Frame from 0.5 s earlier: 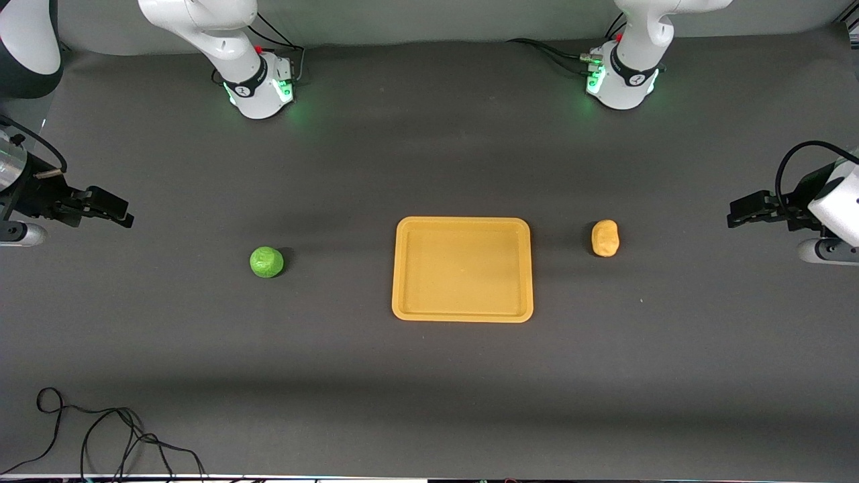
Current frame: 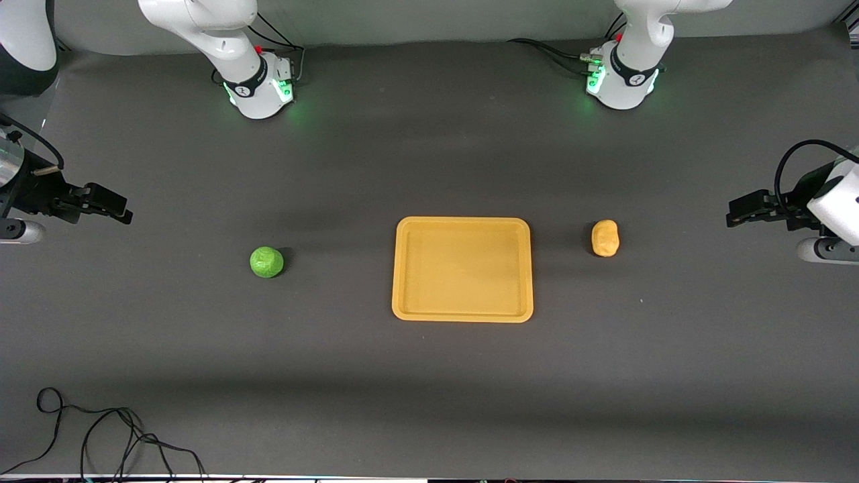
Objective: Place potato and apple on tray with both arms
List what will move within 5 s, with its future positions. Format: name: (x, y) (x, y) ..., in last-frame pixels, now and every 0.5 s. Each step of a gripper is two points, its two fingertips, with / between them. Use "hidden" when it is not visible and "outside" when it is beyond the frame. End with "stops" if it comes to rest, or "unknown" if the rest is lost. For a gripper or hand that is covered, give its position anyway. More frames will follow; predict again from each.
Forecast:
yellow potato: (605, 237) (605, 237) (605, 237) (605, 237) (604, 243) (603, 248) hidden hidden hidden (509, 266) (509, 266)
robot's left gripper: (731, 221)/(787, 224) (709, 227)/(760, 230) (640, 220)/(680, 225) (599, 227)/(633, 231) (594, 231)/(617, 235) (588, 237)/(609, 240) (507, 232)/(529, 235) (490, 248)/(512, 249) (491, 252)/(524, 255) (492, 259)/(528, 261) (587, 252)/(633, 250)
robot's right gripper: (81, 218)/(128, 219) (83, 215)/(130, 216) (82, 215)/(130, 216) (82, 215)/(130, 216) (82, 215)/(130, 216) (83, 215)/(130, 216) (84, 215)/(131, 216) (147, 209)/(195, 208) (172, 193)/(216, 192) (196, 229)/(235, 228) (241, 263)/(276, 260)

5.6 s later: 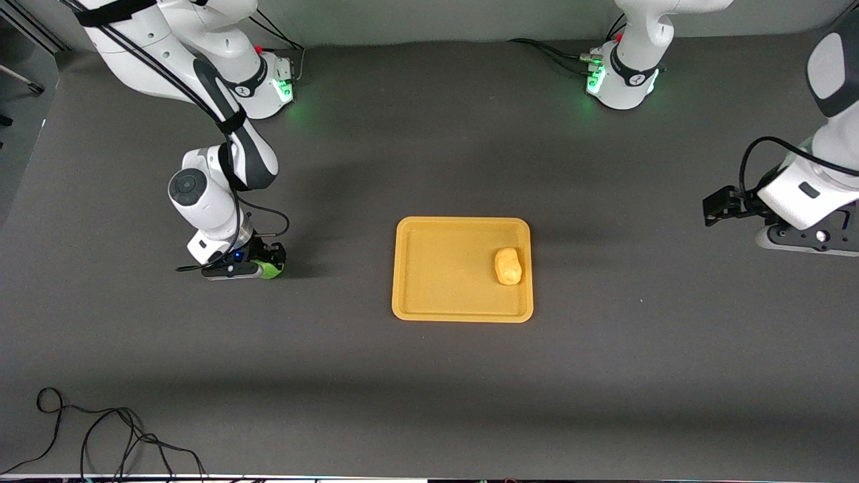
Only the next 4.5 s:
green apple: (267, 262) (232, 249) (307, 223) hidden (460, 256) (456, 267) stops
robot's left gripper: (708, 221)/(764, 226) (734, 216)/(788, 223) (741, 214)/(796, 220) (739, 216)/(794, 222) (737, 217)/(791, 224) (735, 218)/(788, 225) (734, 219)/(787, 226) (730, 219)/(783, 226) (729, 220)/(782, 227) (730, 228)/(783, 234)
robot's right gripper: (255, 269)/(279, 267) (221, 255)/(249, 254) (280, 227)/(314, 227) (428, 222)/(459, 227) (446, 263)/(472, 268) (442, 269)/(468, 274) (434, 262)/(472, 268) (363, 215)/(411, 223) (191, 220)/(243, 222) (88, 219)/(137, 220)

